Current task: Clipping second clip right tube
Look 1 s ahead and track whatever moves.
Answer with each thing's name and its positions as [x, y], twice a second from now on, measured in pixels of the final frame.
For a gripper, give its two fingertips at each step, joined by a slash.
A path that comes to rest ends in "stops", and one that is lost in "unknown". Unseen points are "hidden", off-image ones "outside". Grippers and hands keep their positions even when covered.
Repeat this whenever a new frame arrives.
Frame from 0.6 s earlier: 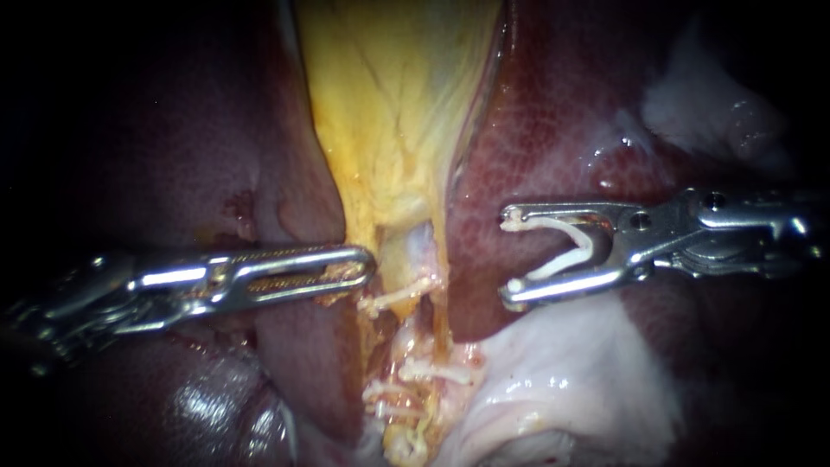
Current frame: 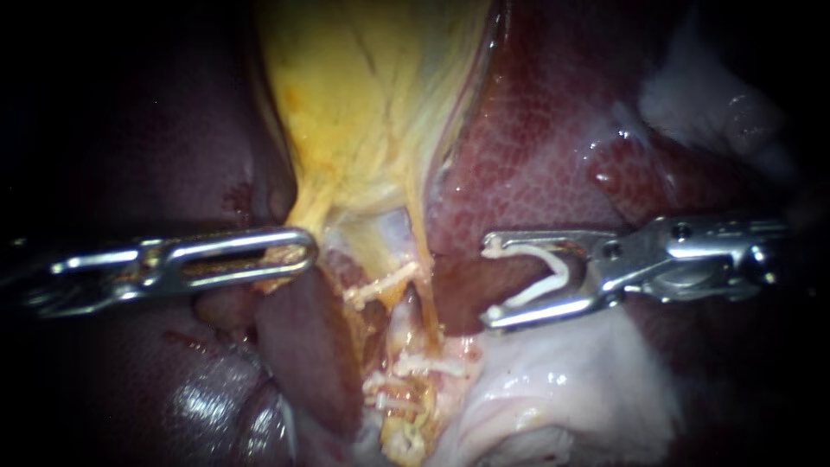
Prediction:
white surgical clip: [532, 282] [444, 315] [428, 354]
left gripper: [315, 243]/[311, 257] [284, 230]/[280, 245] [284, 230]/[280, 245]
right gripper: [485, 244]/[485, 319] [412, 288]/[409, 349] [398, 323]/[390, 387]

